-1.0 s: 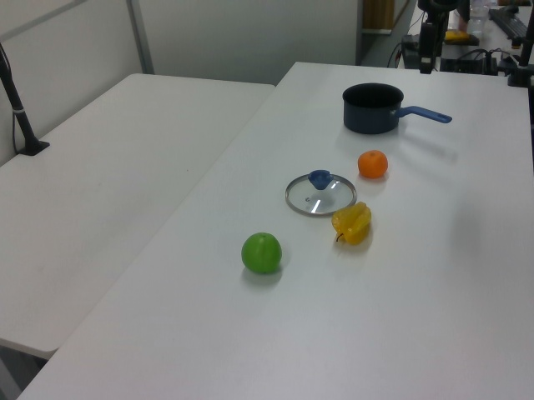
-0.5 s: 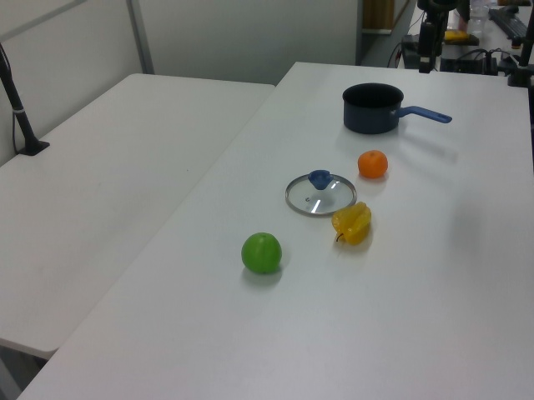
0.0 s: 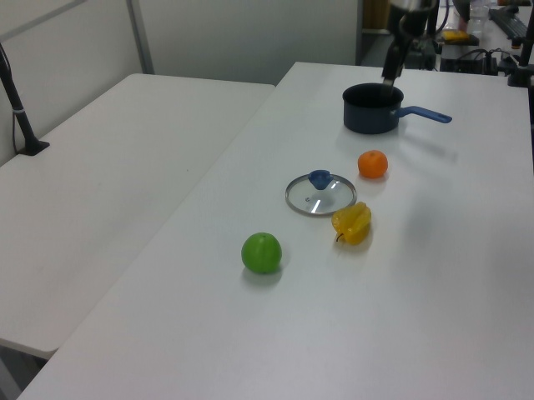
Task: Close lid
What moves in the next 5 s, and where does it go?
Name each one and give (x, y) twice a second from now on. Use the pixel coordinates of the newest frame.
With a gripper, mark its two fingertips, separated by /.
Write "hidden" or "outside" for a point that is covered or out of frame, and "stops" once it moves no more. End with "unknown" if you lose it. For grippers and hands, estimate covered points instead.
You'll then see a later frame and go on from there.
glass lid with blue knob: (320, 193) (320, 193) (320, 193) (320, 193) (320, 193) (320, 193) (317, 167) (330, 113) (364, 83) (373, 90) (373, 90)
gripper: (395, 77)/(386, 94) (364, 114)/(356, 132) (338, 150)/(329, 168) (329, 169)/(320, 188) (327, 172)/(318, 189) (325, 176)/(318, 189) (320, 157)/(311, 169) (337, 97)/(326, 106) (371, 66)/(359, 75) (380, 77)/(367, 84) (379, 77)/(365, 84)

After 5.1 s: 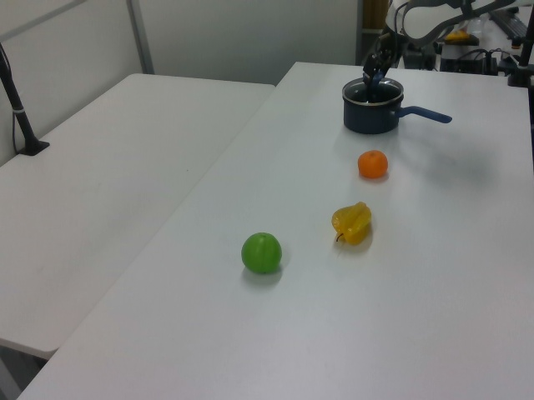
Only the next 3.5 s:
gripper: (380, 77)/(367, 83) (383, 77)/(369, 83) (382, 81)/(368, 87) (379, 79)/(366, 84) (380, 80)/(366, 86) (381, 81)/(368, 87) (386, 77)/(366, 85) (357, 77)/(339, 86)

